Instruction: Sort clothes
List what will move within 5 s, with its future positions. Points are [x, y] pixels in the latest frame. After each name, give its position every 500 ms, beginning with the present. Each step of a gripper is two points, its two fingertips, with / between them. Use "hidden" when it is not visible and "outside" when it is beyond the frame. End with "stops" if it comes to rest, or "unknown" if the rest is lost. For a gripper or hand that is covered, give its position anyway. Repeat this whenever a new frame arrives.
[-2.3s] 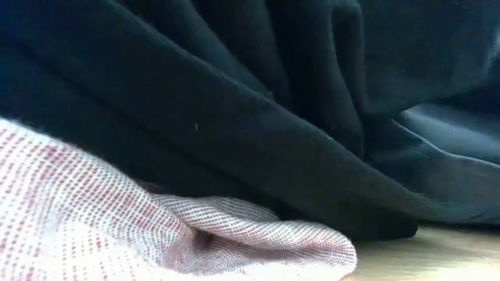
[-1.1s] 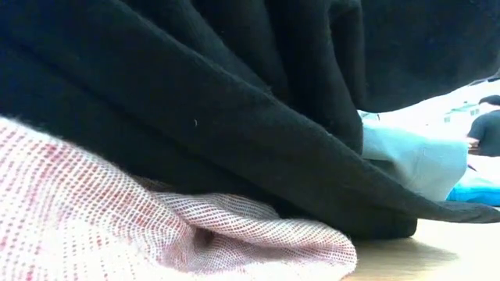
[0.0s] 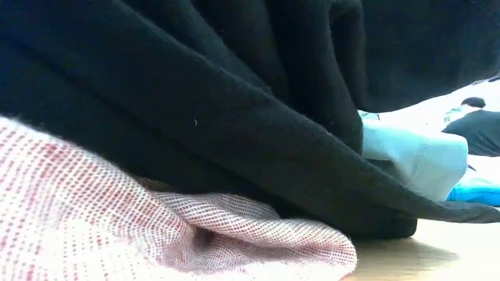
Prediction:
black robot gripper: outside outside outside outside outside outside outside outside outside [468, 114]/[482, 122] [477, 147]/[493, 158]

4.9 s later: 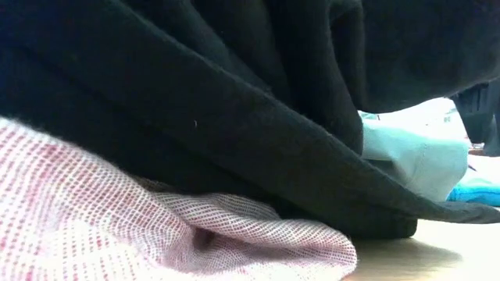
red and white garment: [483, 166] [479, 162] [482, 111] hidden hidden hidden hidden hidden hidden hidden hidden
black robot gripper: [475, 143]/[493, 155] [486, 165]/[493, 166] [478, 91]/[485, 91] outside outside outside outside outside outside [449, 150]/[480, 154] [448, 178]/[470, 176]

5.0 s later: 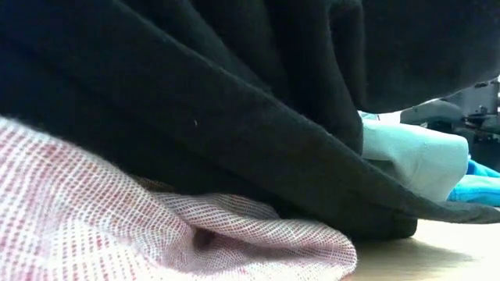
bright blue garment: [472, 186] [472, 182] [461, 131] hidden hidden hidden hidden hidden hidden hidden hidden
black robot gripper: [448, 178]/[470, 176] [452, 168]/[462, 169] outside outside outside outside outside outside outside outside outside

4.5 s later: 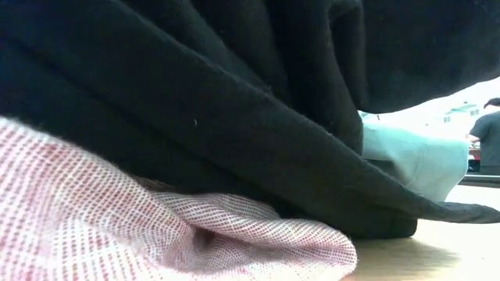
black robot gripper: outside outside outside outside outside outside outside [479, 93]/[491, 95] [483, 99]/[495, 101] [462, 105]/[471, 108] [432, 111]/[440, 115]

